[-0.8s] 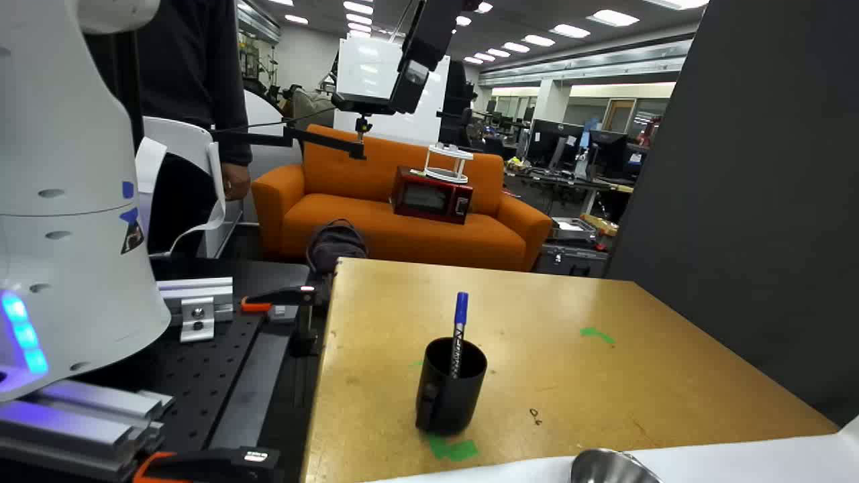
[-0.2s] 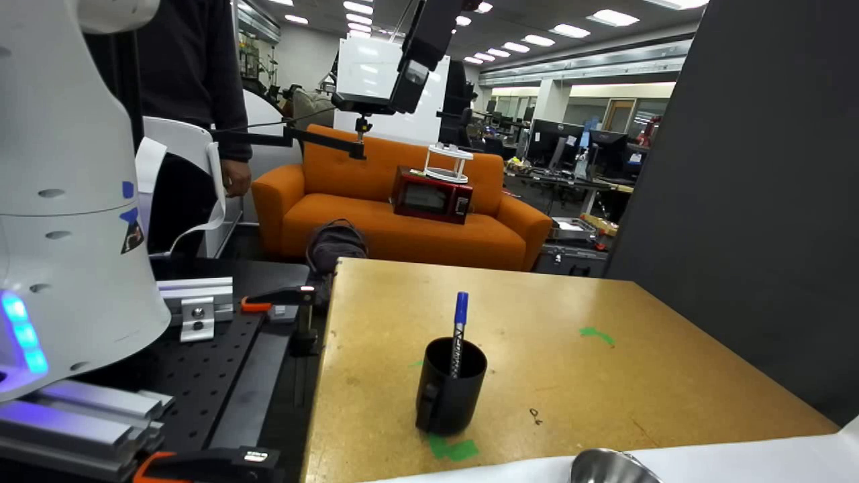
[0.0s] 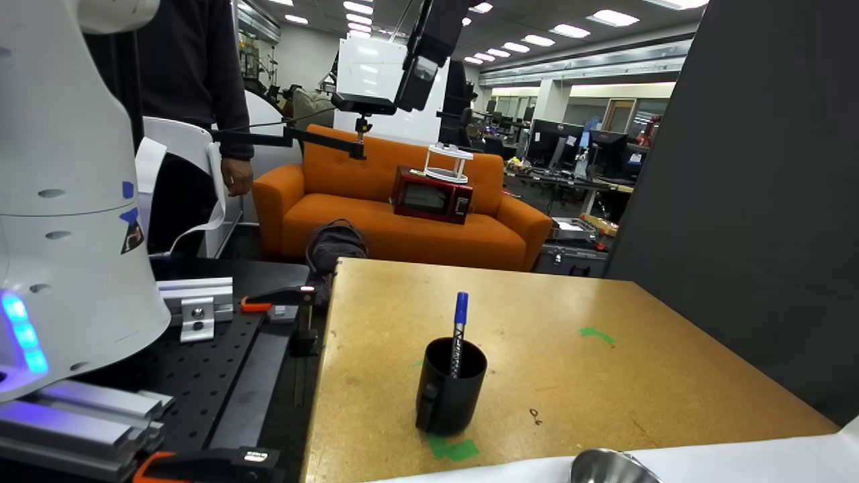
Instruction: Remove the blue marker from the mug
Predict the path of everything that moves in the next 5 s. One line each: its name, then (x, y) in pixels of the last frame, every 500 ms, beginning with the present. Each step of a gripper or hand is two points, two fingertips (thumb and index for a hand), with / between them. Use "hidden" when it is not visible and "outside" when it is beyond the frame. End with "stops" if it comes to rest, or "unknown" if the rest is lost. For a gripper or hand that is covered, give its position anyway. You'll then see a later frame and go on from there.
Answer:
human hand: (227, 186)/(235, 196) (232, 180)/(240, 190) (238, 177)/(246, 186) (240, 175)/(248, 184) (233, 178)/(242, 188) (227, 186)/(235, 195) stops
gripper: (419, 105)/(406, 108) (490, 115)/(451, 108) (520, 194)/(461, 165) (506, 233)/(439, 205) (483, 277)/(415, 251) (483, 280)/(415, 254) (483, 281)/(416, 257) (479, 299)/(412, 280) (477, 313)/(412, 298) (477, 321)/(420, 313) (492, 323)/(444, 316)

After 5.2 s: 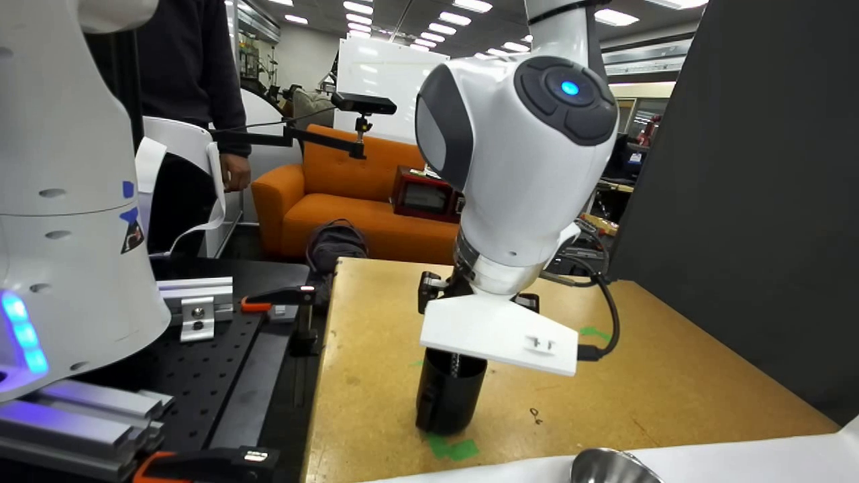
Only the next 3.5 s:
blue marker: (458, 346) hidden hidden hidden (466, 329) (470, 285) (427, 261) (397, 256)
gripper: (486, 337)/(437, 328) (479, 349)/(454, 344) (475, 343)/(463, 341) (473, 337)/(462, 335) (474, 317)/(463, 315) (479, 271)/(467, 269) (422, 245)/(413, 244) (403, 260)/(394, 259)

